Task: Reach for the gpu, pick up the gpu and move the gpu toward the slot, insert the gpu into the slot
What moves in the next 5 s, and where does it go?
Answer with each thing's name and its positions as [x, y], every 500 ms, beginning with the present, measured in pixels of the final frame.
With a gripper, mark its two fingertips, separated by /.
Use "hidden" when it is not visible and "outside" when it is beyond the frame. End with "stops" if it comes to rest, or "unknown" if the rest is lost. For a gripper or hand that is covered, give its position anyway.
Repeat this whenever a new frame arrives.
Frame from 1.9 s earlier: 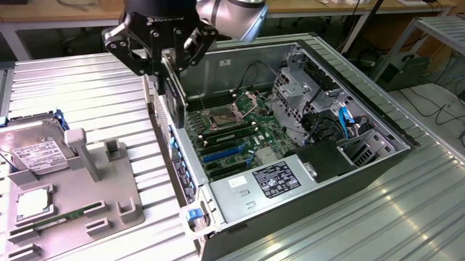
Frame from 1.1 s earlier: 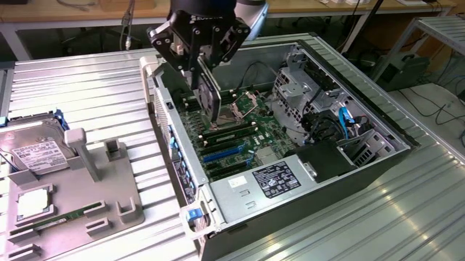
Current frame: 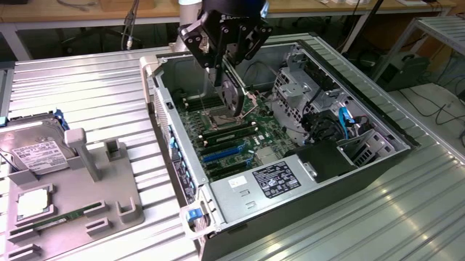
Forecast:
graphics card: [225, 84] [231, 83] [238, 82] [245, 80] [252, 78] [259, 77] [267, 75] [276, 74] [283, 73] stops
gripper: [226, 80]/[215, 82] [232, 79]/[222, 81] [239, 78]/[229, 80] [245, 77]/[235, 79] [250, 76]/[241, 78] [257, 75]/[248, 77] [266, 74]/[257, 76] [274, 72]/[266, 74] [281, 71]/[273, 73] stops

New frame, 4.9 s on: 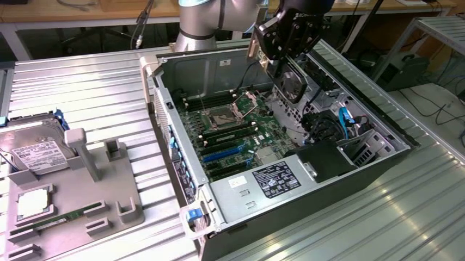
graphics card: [283, 73] [283, 73] [283, 72] [281, 71] [279, 69] [277, 68] [275, 67] [273, 67] stops

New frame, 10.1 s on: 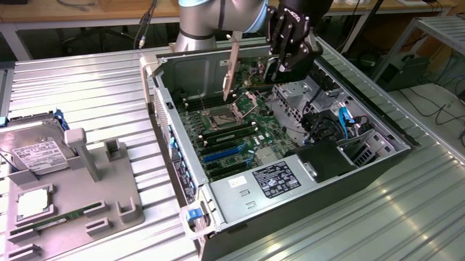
graphics card: [267, 70] [266, 70] [263, 73] [259, 75] [255, 77] [251, 79] [250, 81] [249, 84] [248, 86] stops
gripper: [272, 71]/[277, 78] [270, 70]/[275, 77] [269, 72]/[274, 79] [267, 74]/[272, 81] [260, 77]/[265, 83] [256, 78]/[261, 85] [255, 80]/[260, 87] [255, 82]/[259, 89] [254, 85]/[259, 92] stops

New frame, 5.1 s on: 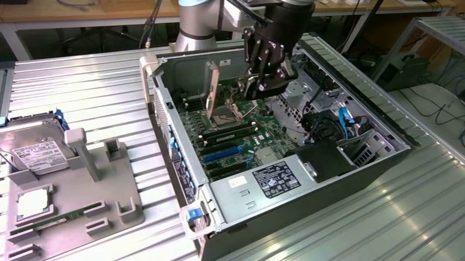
graphics card: [246, 89] [245, 91] [243, 93] [243, 96] [243, 98] [242, 100] [242, 102] [243, 103] [242, 104] [242, 106] [241, 108]
gripper: [252, 88]/[257, 95] [251, 89]/[255, 96] [249, 91]/[253, 98] [249, 94]/[254, 101] [249, 96]/[253, 103] [248, 98]/[252, 105] [248, 99]/[252, 106] [249, 101]/[253, 107] [248, 102]/[252, 109] stops

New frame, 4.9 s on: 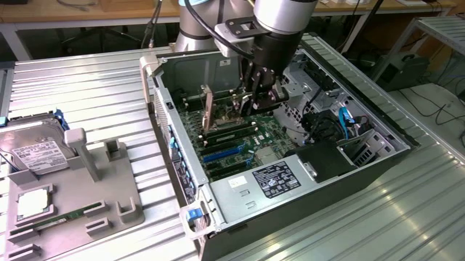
graphics card: [241, 107] [241, 110] [239, 113] [238, 116] [237, 119] [237, 121] [237, 124] [236, 126] stops
gripper: [247, 104]/[252, 111] [248, 107]/[252, 114] [246, 109]/[250, 116] [245, 113]/[249, 120] [244, 115]/[249, 122] [244, 119]/[248, 126] [243, 121]/[247, 128] [243, 123]/[247, 130] [242, 124]/[247, 131] [242, 126]/[246, 132] [241, 128]/[245, 135]

